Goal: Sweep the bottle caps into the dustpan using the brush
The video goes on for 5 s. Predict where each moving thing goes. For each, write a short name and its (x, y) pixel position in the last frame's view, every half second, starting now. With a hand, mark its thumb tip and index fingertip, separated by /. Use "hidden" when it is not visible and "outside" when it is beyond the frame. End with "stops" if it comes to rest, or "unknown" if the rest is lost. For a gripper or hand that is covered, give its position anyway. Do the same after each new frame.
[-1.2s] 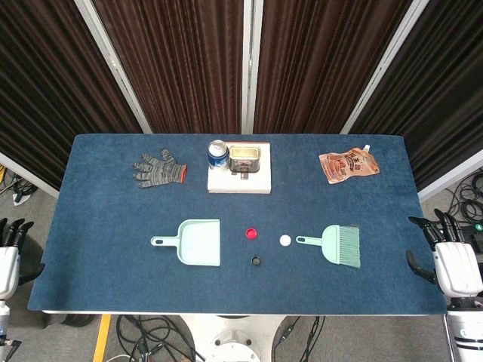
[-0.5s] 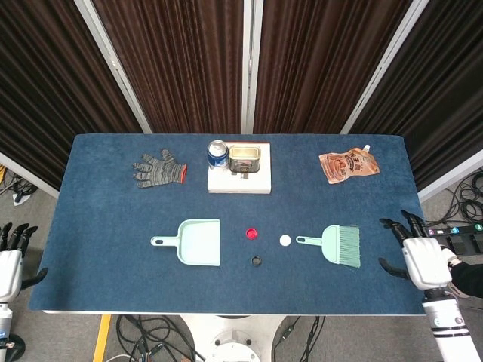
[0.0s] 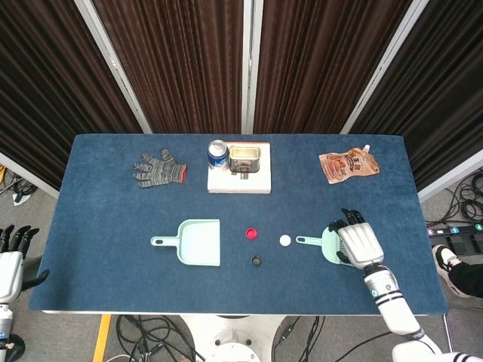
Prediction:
mint green hand brush: (333, 245) (333, 245) (333, 245) (332, 245) (333, 236) (336, 222) (343, 224) (344, 229) (340, 233) (323, 237) (289, 240)
left robot hand: (48, 271)/(39, 229) (51, 272)/(42, 230) (51, 271)/(42, 230) (51, 271)/(42, 230) (63, 262)/(59, 221) (105, 249)/(110, 217) (145, 250)/(154, 223) (158, 251)/(166, 228) (160, 251)/(168, 230) (162, 249)/(170, 228) (167, 246)/(176, 225)
right robot hand: (337, 253)/(330, 228) (316, 243)/(307, 227) (309, 243)/(301, 229) (308, 243)/(300, 229) (312, 237)/(302, 223) (321, 221)/(314, 206) (330, 221)/(324, 206) (331, 227)/(325, 210) (328, 231)/(321, 214) (309, 235)/(303, 219) (274, 240)/(266, 226)

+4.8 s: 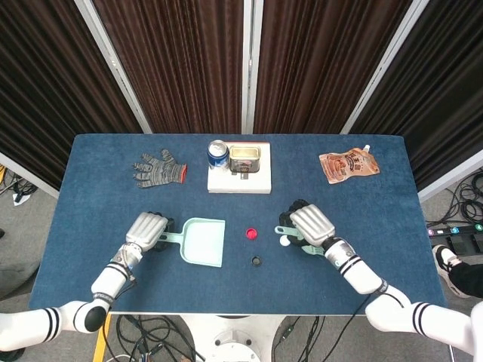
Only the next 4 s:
mint green hand brush: (303, 238) (272, 242) (254, 247) (240, 249) (239, 244) (247, 250) (231, 242) (247, 237) (292, 236)
mint green dustpan: (195, 241) (202, 242) (212, 244) (220, 246) (225, 247) stops
red bottle cap: (251, 234) (251, 234) hidden hidden hidden (239, 238) hidden (227, 235) (228, 235)
white bottle cap: (285, 241) hidden hidden hidden hidden hidden hidden (228, 247) (228, 248)
black bottle cap: (257, 261) (257, 261) (257, 261) (252, 263) (250, 264) (248, 264) (236, 263) (231, 260) (231, 260)
left robot hand: (164, 247)/(173, 225) (170, 245)/(180, 224) (180, 245)/(191, 226) (190, 247)/(200, 227) (194, 247)/(205, 227) (195, 246)/(206, 226) (197, 246)/(208, 226) (192, 243)/(203, 223) (169, 227)/(176, 203)
right robot hand: (288, 237)/(281, 223) (257, 243)/(249, 229) (236, 248)/(229, 236) (224, 250)/(218, 238) (226, 244)/(220, 233) (233, 251)/(228, 239) (218, 244)/(216, 231) (233, 238)/(230, 226) (275, 241)/(269, 229)

